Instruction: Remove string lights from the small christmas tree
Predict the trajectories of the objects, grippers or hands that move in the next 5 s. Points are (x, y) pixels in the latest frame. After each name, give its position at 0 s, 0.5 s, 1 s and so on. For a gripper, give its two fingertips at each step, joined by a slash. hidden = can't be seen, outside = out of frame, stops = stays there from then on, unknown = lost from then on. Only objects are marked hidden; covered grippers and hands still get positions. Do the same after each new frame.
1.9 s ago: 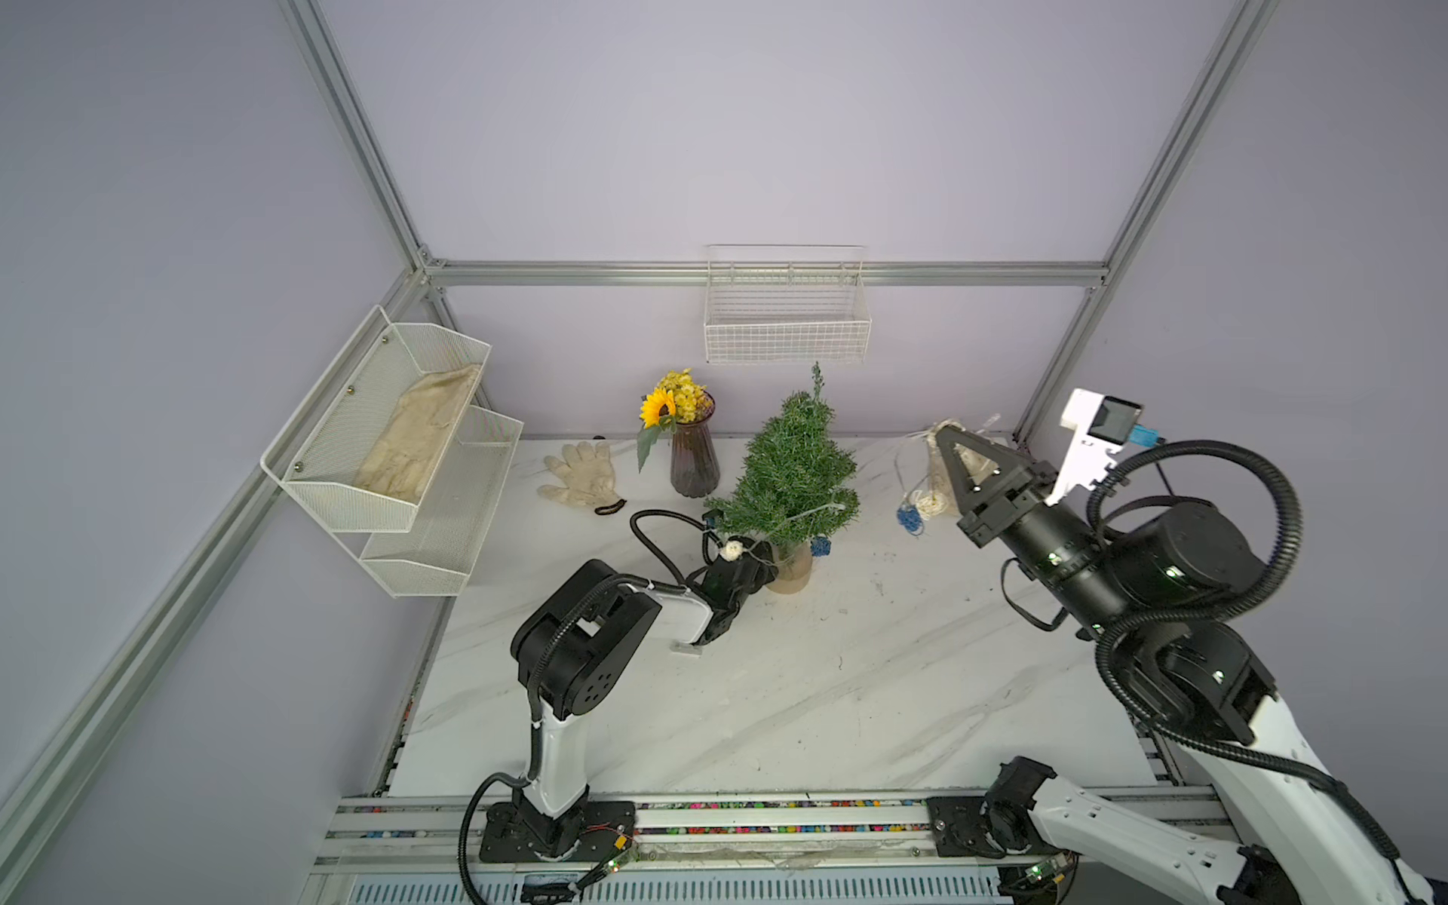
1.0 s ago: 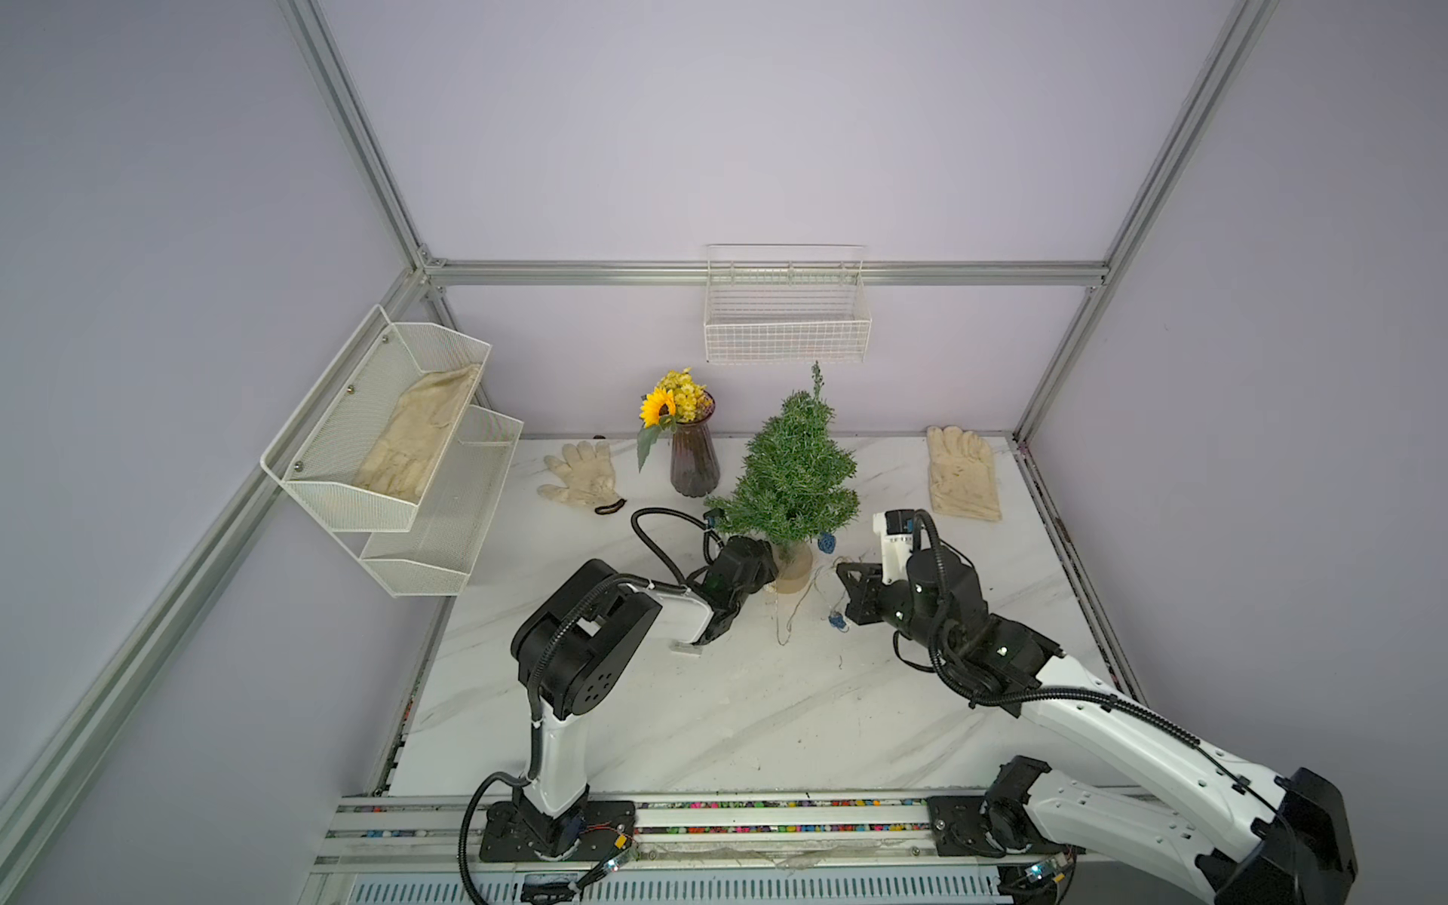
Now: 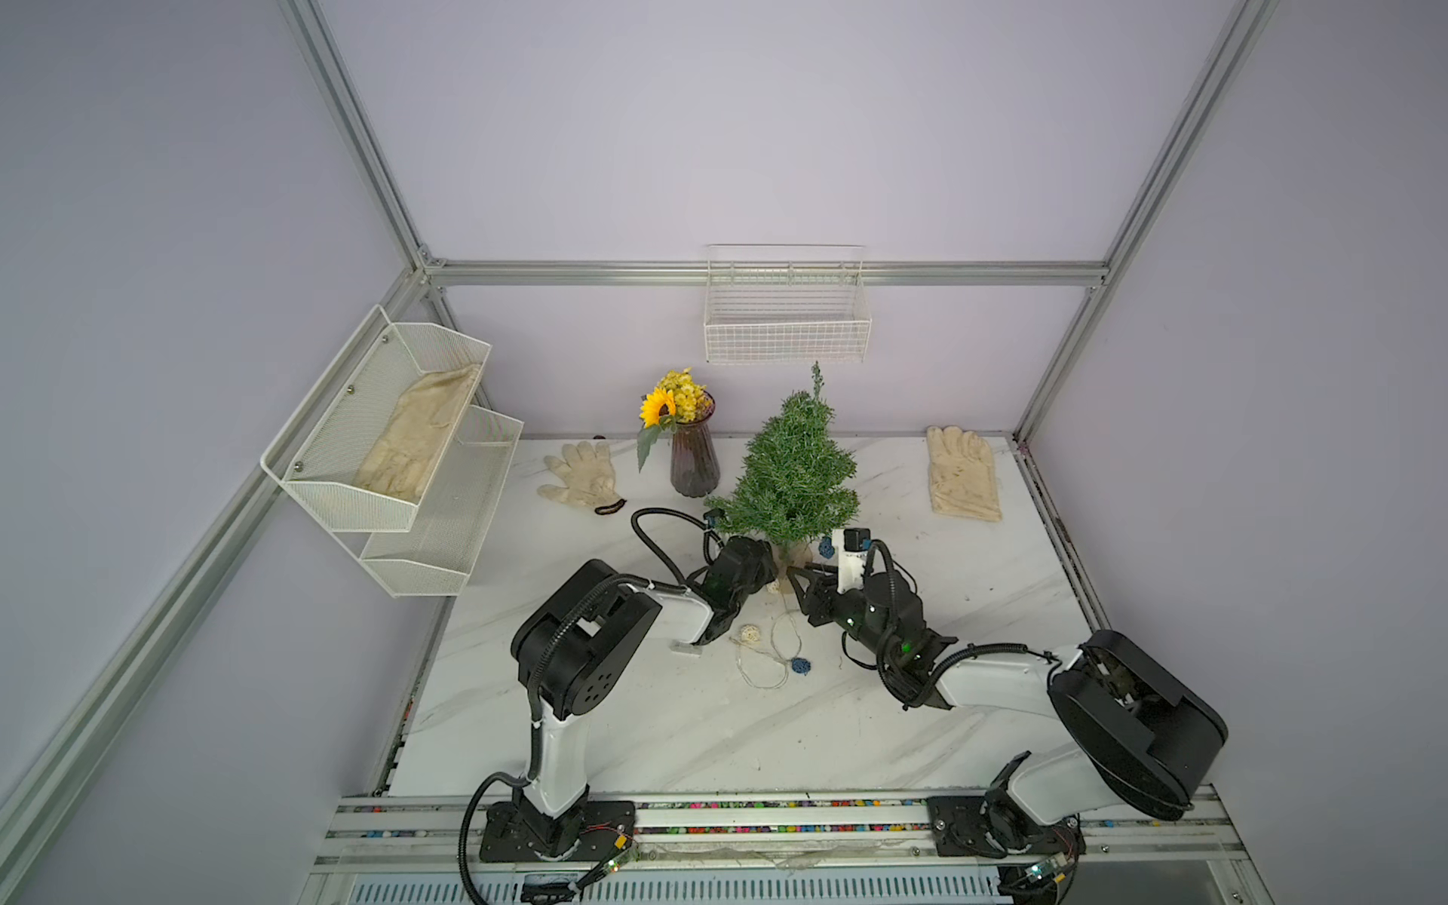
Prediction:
string lights with blue and cream balls: (783, 624) (790, 613) (833, 581) (857, 541) (855, 545) (821, 554) (820, 527) (850, 505) (871, 497) (850, 518) (854, 531)
robot's right gripper: (790, 570)/(806, 566) (822, 556)/(824, 556) (902, 494)/(904, 494) (897, 441)/(898, 441) (873, 511)/(874, 511) (805, 538)/(807, 537) (839, 444)/(840, 444) (963, 419)/(964, 420) (958, 433)/(959, 434) (895, 443)/(896, 443) (889, 480)/(890, 480)

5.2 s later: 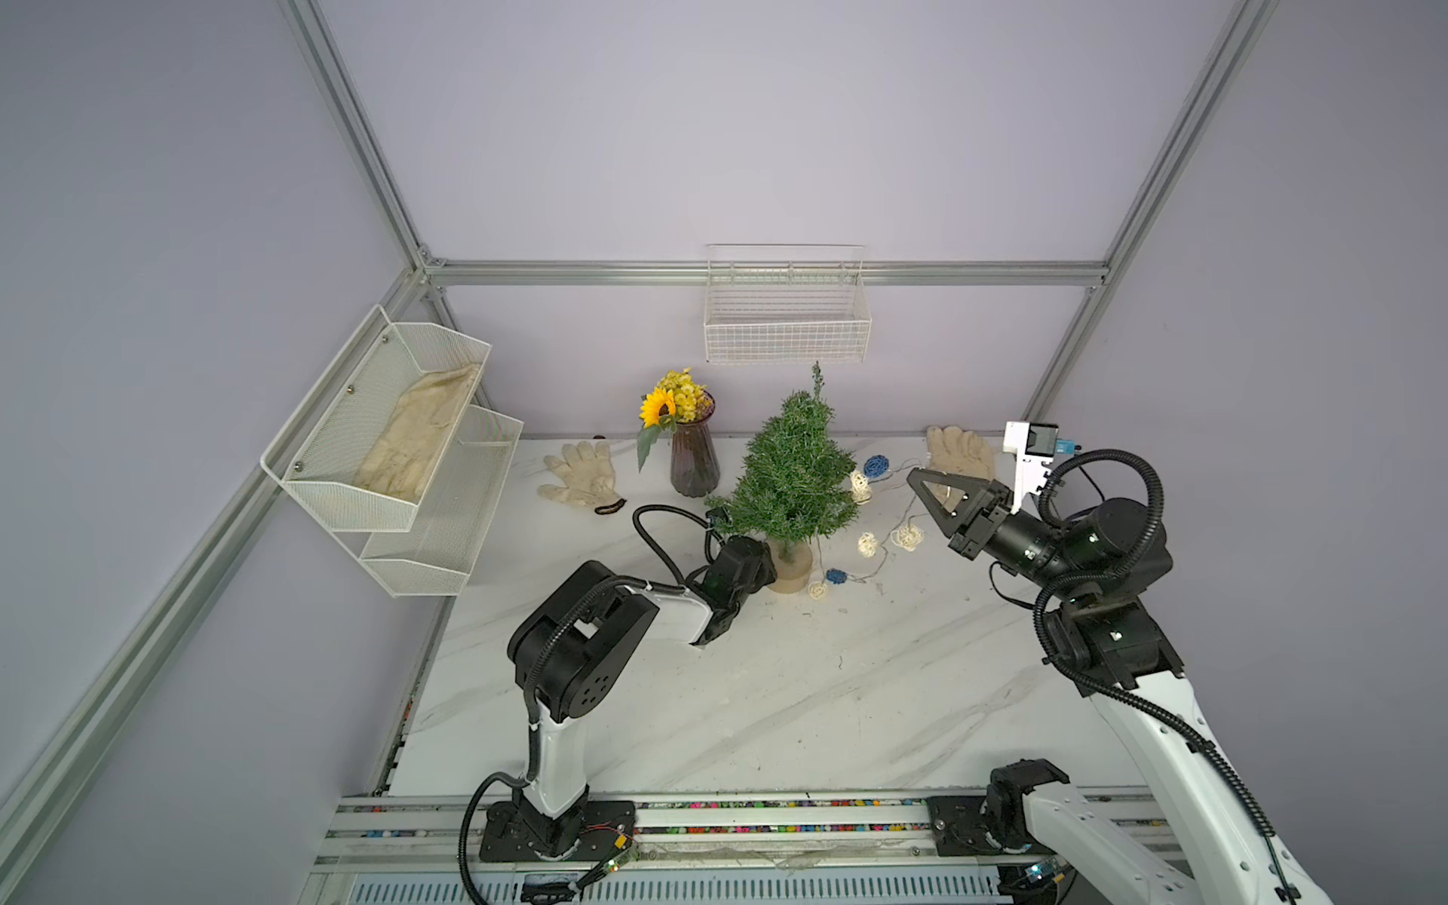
string lights with blue and cream balls: (866, 529) (842, 533) (833, 546) (838, 557) (845, 550) (849, 550) (853, 554) (861, 563) (874, 562) stops
robot's left gripper: (748, 554)/(768, 547) (749, 554)/(768, 547) (750, 554)/(769, 547) (748, 554)/(770, 547) (752, 567)/(779, 569) (773, 566)/(794, 575) (763, 581)/(785, 588) (750, 572)/(771, 574) (742, 566)/(763, 566) (756, 568)/(781, 565) (763, 574)/(785, 566)
robot's right gripper: (911, 474)/(912, 474) (865, 460)/(866, 460) (859, 494)/(859, 493) (868, 515)/(869, 515) (875, 495)/(876, 495) (872, 495)/(873, 495) (888, 498)/(889, 498) (901, 505)/(902, 505) (940, 498)/(942, 499) (920, 499)/(921, 499) (917, 501)/(919, 502)

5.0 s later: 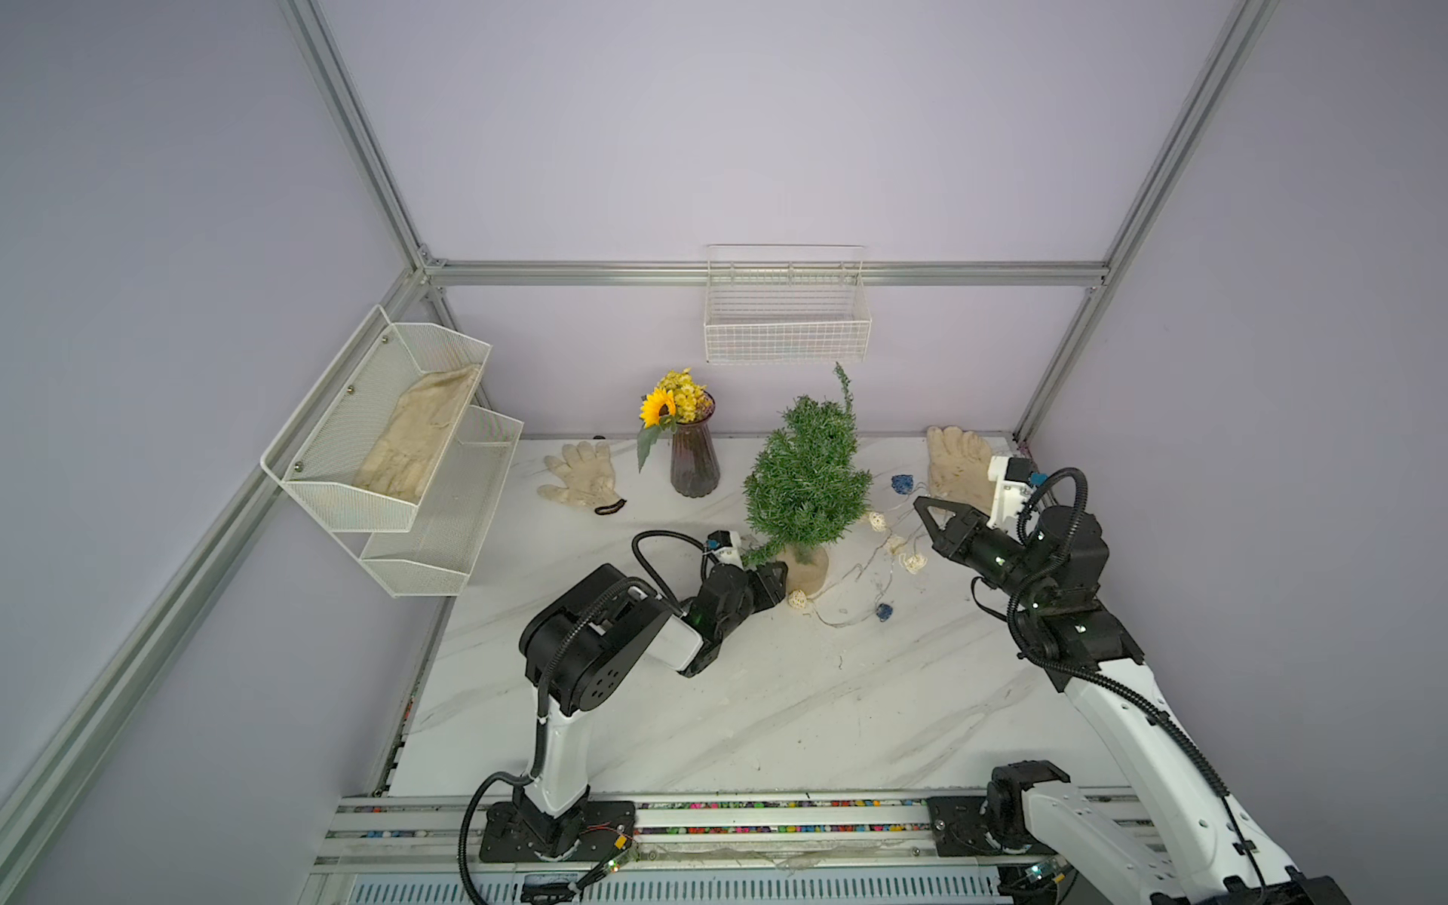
string lights with blue and cream balls: (873, 561) (873, 563) (871, 577) (869, 589) (868, 601) (866, 615) (860, 613) (852, 608) (850, 605) (841, 604) (830, 603)
small christmas tree: (808, 484) (808, 484) (810, 484) (813, 483) (817, 482) (819, 482) (812, 481) (800, 478) (799, 474) (785, 473) (763, 472)
robot's left gripper: (763, 574)/(785, 566) (748, 564)/(767, 555) (757, 572)/(779, 563) (760, 569)/(781, 559) (746, 566)/(768, 557) (742, 570)/(764, 561) (756, 580)/(778, 573) (761, 580)/(782, 571) (752, 573)/(772, 564) (738, 556)/(756, 546) (719, 547)/(736, 535)
robot's right gripper: (917, 501)/(919, 502) (919, 506)/(920, 507) (912, 520)/(913, 520) (909, 521)/(910, 522) (904, 559)/(905, 560) (892, 556)/(910, 570) (861, 556)/(874, 572) (825, 560)/(835, 574) (816, 529)/(826, 542) (804, 546)/(807, 550) (778, 550)/(781, 554)

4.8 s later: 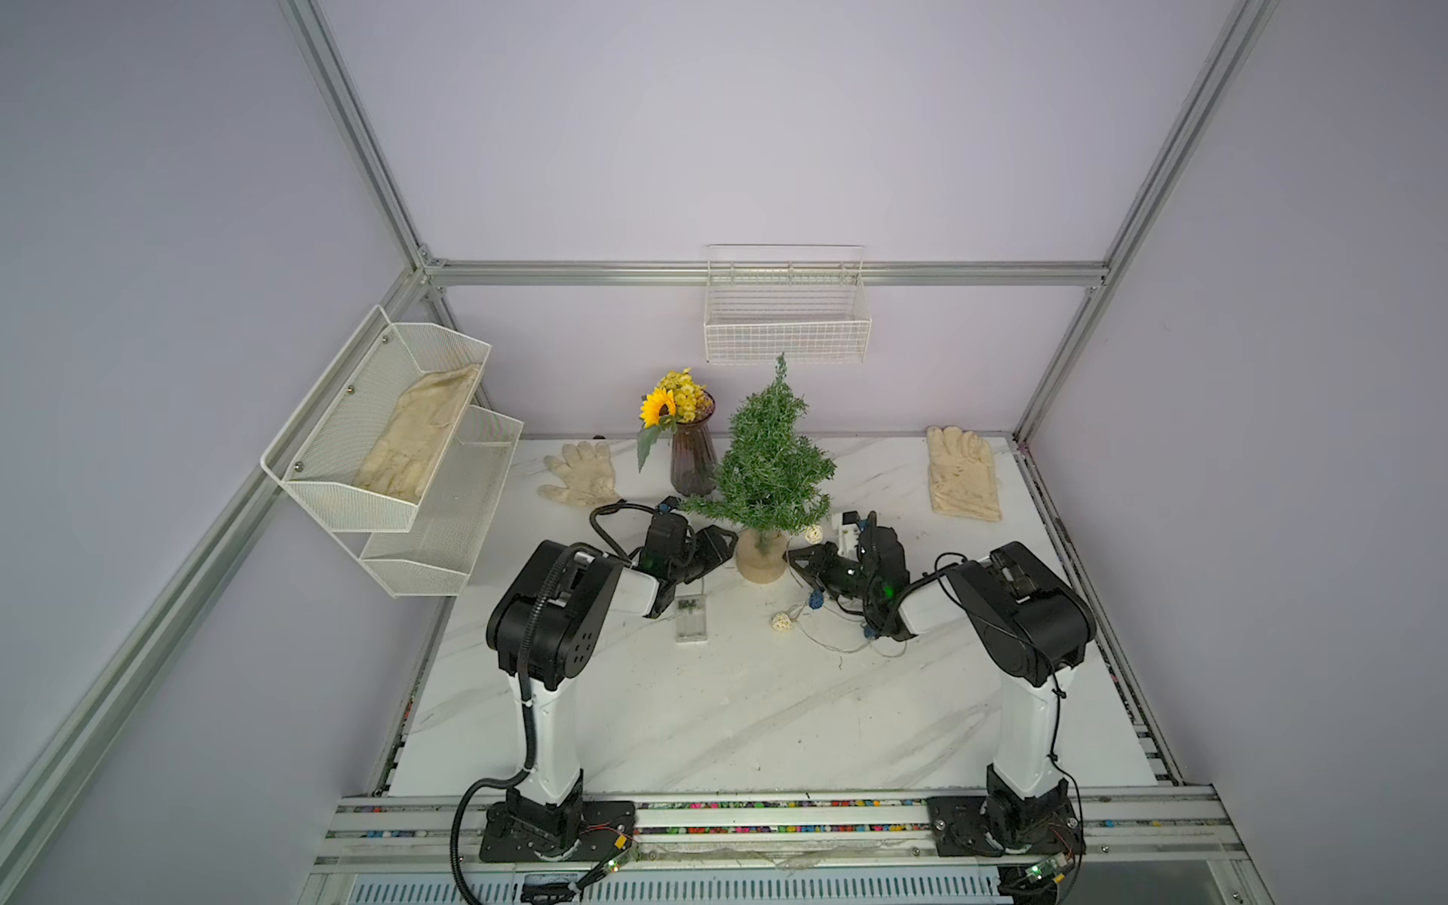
robot's right gripper: (783, 557)/(786, 560) (776, 547)/(779, 550) (782, 533)/(791, 542) (809, 528)/(824, 538) (814, 530)/(830, 538) (777, 555)/(791, 557) (770, 558)/(771, 558) (785, 509)/(787, 509) (777, 554)/(793, 552) (785, 558)/(786, 558) (810, 487)/(812, 487)

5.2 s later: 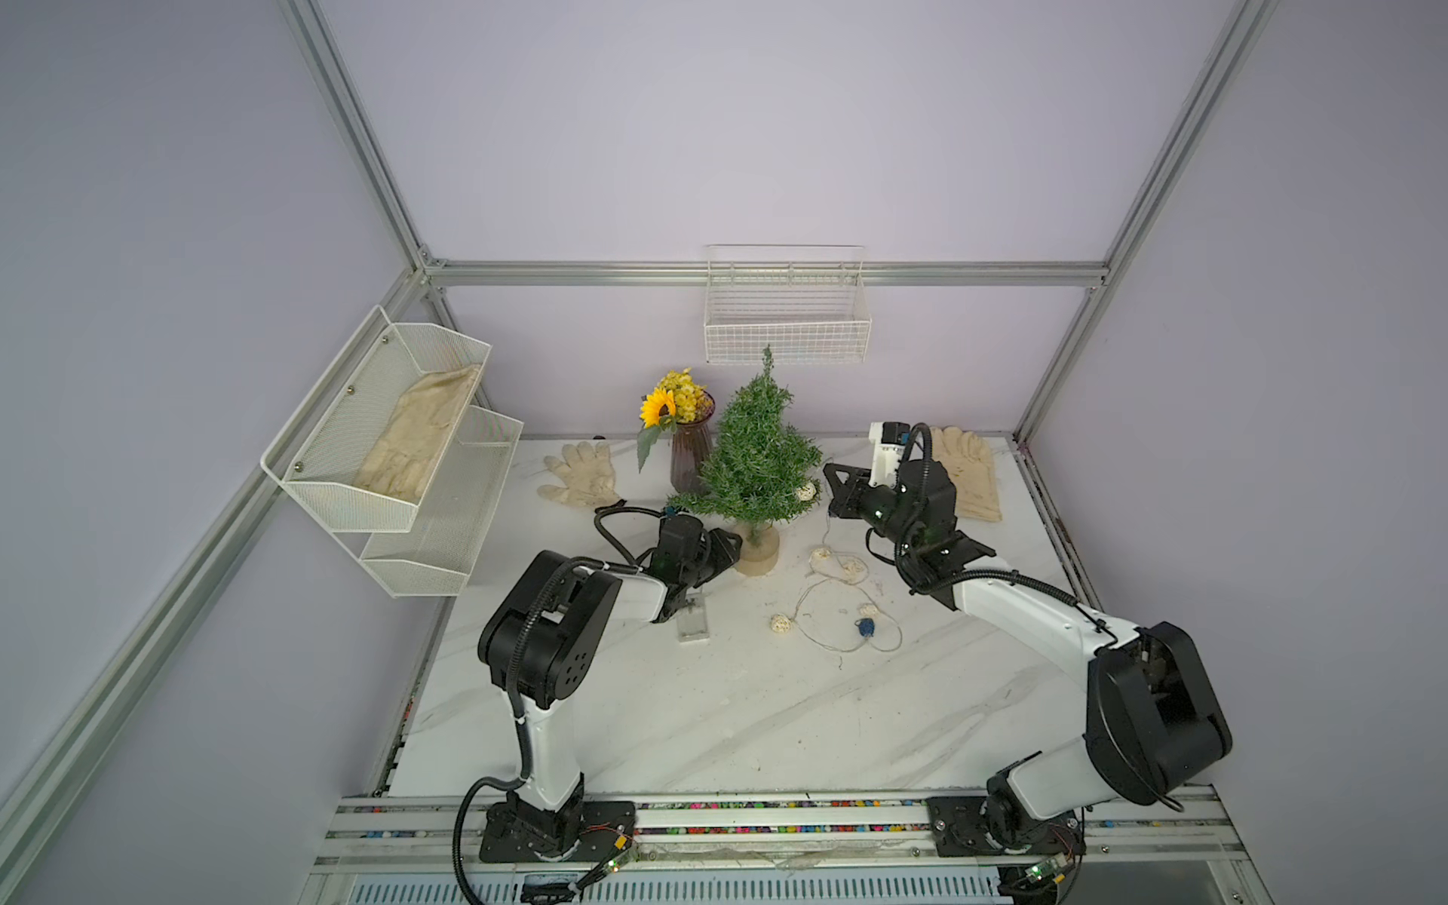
string lights with blue and cream balls: (830, 581) (840, 569) (861, 558) (874, 561) (857, 580) (850, 580) (860, 575) (880, 580) (894, 586) stops
robot's right gripper: (826, 467)/(828, 467) (863, 437)/(864, 437) (935, 434)/(937, 435) (967, 432)/(968, 433) (855, 517)/(873, 527) (823, 498)/(843, 507) (874, 515)/(876, 516) (965, 543)/(967, 545) (909, 519)/(920, 538) (852, 515)/(871, 534) (843, 534)/(868, 548)

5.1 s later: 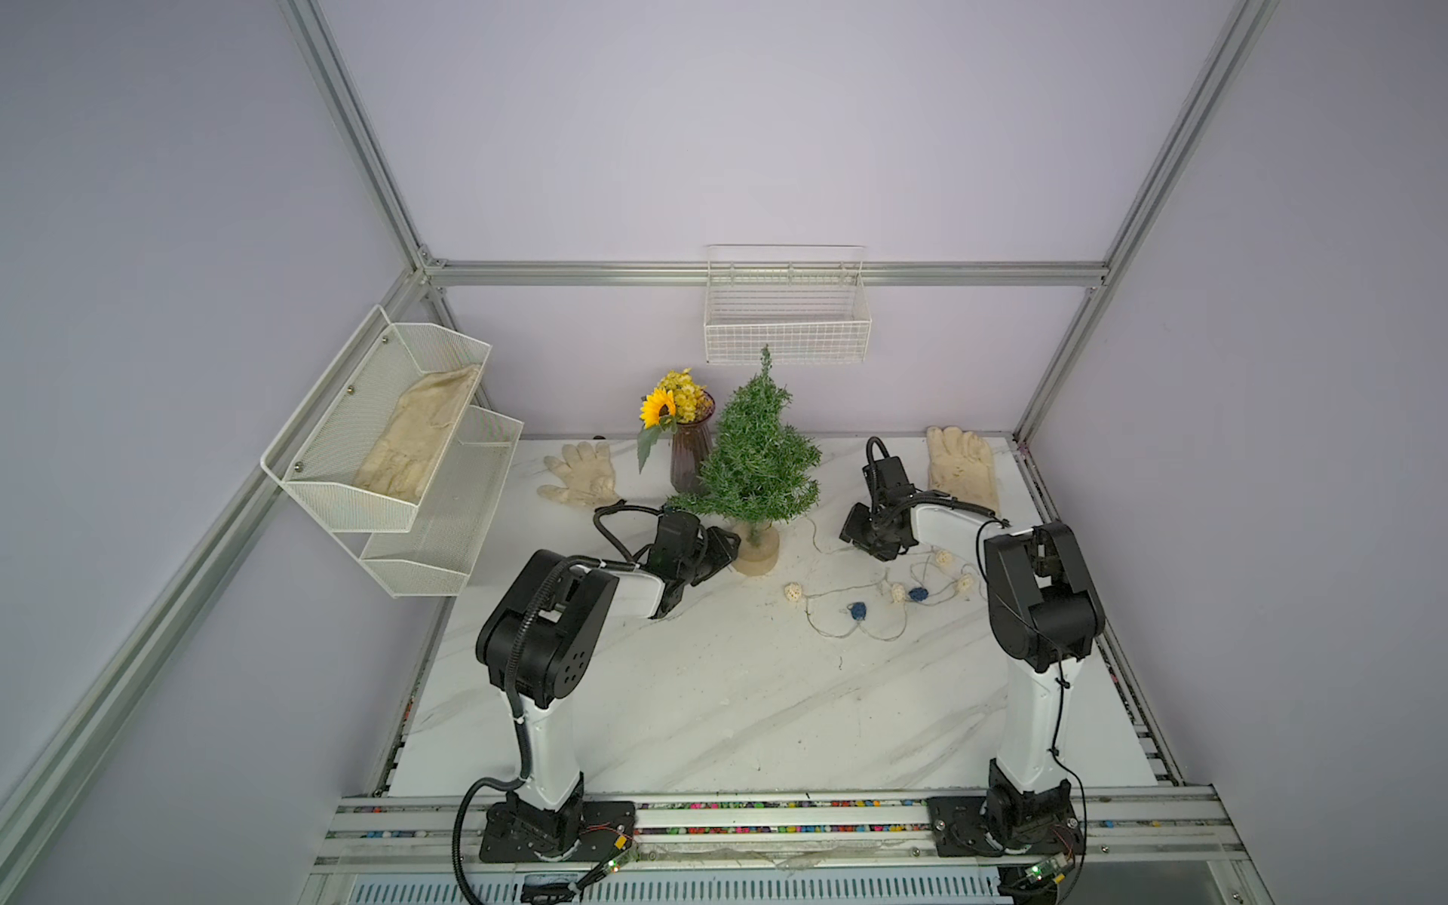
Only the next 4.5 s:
robot's left gripper: (726, 549)/(738, 541) (726, 549)/(738, 541) (723, 548)/(735, 539) (722, 548)/(734, 539) (709, 552)/(727, 540) (681, 580)/(704, 566) (649, 590)/(677, 575) (604, 597)/(657, 574) (568, 575)/(628, 563) (544, 566)/(603, 562)
robot's right gripper: (843, 533)/(866, 546) (853, 538)/(859, 542) (965, 501)/(970, 506) (949, 513)/(954, 519) (889, 542)/(896, 546) (856, 566)/(906, 587) (783, 599)/(815, 608) (811, 573)/(836, 588) (866, 483)/(908, 503) (901, 522)/(953, 528)

